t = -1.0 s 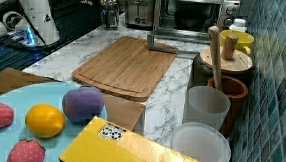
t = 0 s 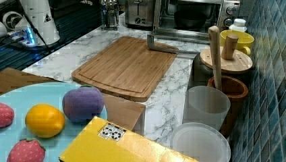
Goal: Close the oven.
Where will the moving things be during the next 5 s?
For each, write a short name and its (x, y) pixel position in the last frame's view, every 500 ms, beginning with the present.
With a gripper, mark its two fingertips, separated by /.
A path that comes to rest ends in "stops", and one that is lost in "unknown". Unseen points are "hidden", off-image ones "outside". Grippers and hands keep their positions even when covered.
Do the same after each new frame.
toaster oven glass door: (184, 41) (184, 41) (184, 41) (184, 41) (184, 41) (184, 41) (184, 40) (184, 36) (184, 33) (184, 32) (184, 38)
robot gripper: outside outside (178, 39)/(183, 40) (179, 41)/(183, 42) (179, 43)/(184, 44) (179, 46)/(184, 47) (180, 46)/(185, 47) (180, 42)/(184, 43) (180, 38)/(184, 40) (180, 35)/(184, 37) outside

